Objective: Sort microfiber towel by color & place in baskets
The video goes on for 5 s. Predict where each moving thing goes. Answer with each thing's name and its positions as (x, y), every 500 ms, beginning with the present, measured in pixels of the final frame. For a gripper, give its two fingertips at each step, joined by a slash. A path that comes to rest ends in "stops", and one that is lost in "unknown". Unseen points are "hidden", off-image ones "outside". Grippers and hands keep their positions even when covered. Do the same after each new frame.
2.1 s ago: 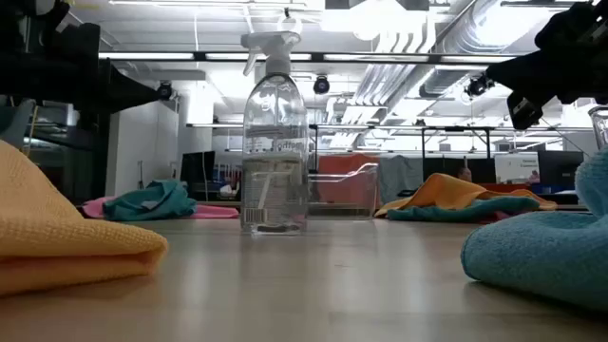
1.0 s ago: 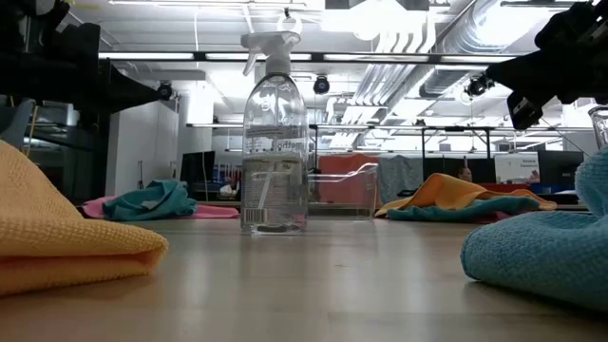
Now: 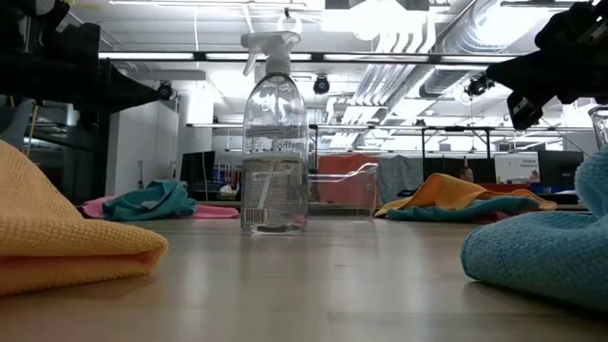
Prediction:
robot's right gripper: (488, 74)/(488, 74) (488, 74)/(488, 74) (488, 74)/(488, 74) (488, 74)/(488, 74) (488, 74)/(488, 74) (488, 74)/(488, 74) (488, 74)/(488, 74) (482, 29)/(482, 29) (480, 33)/(479, 35) (411, 104)/(426, 113) (422, 169)/(438, 169)

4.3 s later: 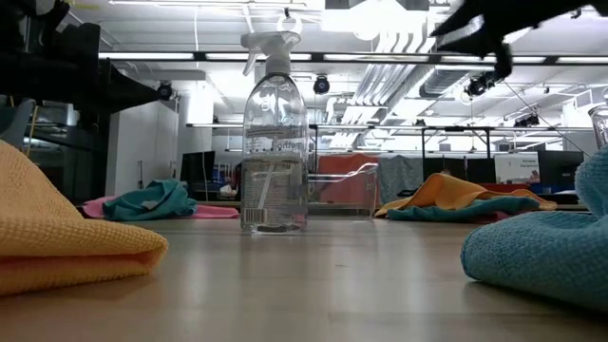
orange microfiber towel: (458, 195) (458, 195) (458, 196) (444, 184) (374, 123) (318, 82) (319, 123) (320, 164) (322, 189) (323, 192) (324, 195)
robot's right gripper: (425, 43)/(432, 54) (424, 158)/(442, 161) (431, 178)/(444, 174) (439, 179)/(440, 178) (385, 13)/(385, 13) outside (330, 41)/(330, 41) (313, 85)/(313, 85) (314, 145)/(318, 147) (315, 105)/(330, 115) outside/(325, 27)

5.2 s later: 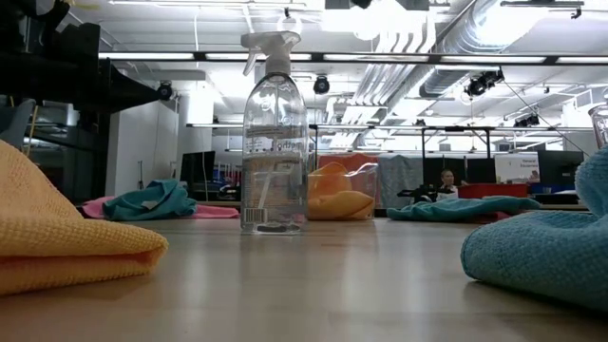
yellow-orange microfiber towel: (57, 233) (57, 233) (57, 233) (56, 234) (71, 196) (155, 112) (306, 47) (329, 97) (318, 147) (309, 173) (306, 183)
robot's right gripper: outside outside (143, 16)/(206, 105) (76, 174)/(144, 191) (123, 262)/(147, 254) outside outside (344, 48)/(344, 48) (335, 75)/(335, 75) (316, 144)/(316, 144) (324, 177)/(324, 178)

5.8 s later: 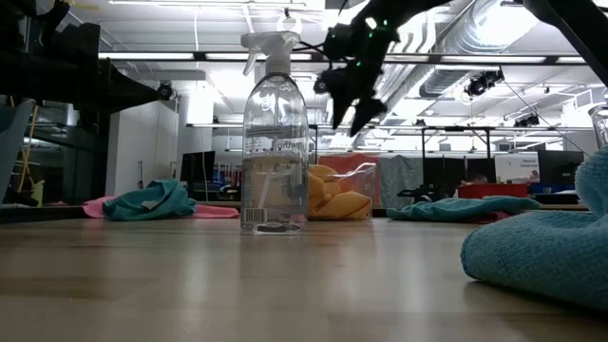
teal microfiber towel: (462, 209) (462, 209) (462, 209) (458, 181) (449, 113) (440, 44) (523, 21) (573, 8) hidden hidden hidden
robot's right gripper: (337, 129)/(353, 136) (441, 151)/(454, 150) (443, 191)/(453, 184) (454, 215)/(456, 204) (443, 174)/(443, 174) outside outside outside outside outside outside

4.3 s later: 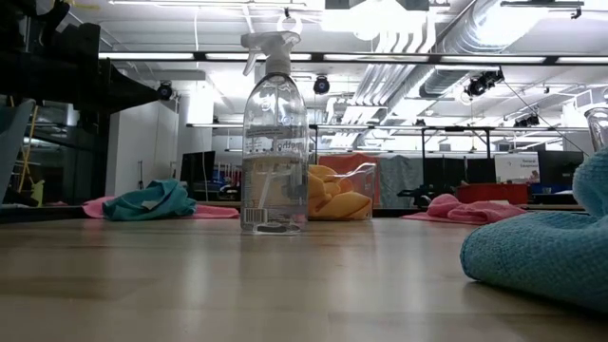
blue microfiber towel: (553, 247) (553, 247) (553, 247) (553, 247) (553, 247) (552, 247) (550, 246) (505, 209) (371, 128) (583, 52) (579, 38)
robot's right gripper: outside outside outside outside outside outside/(527, 118) outside/(517, 216) (475, 182)/(470, 182) (393, 28)/(393, 28) outside outside

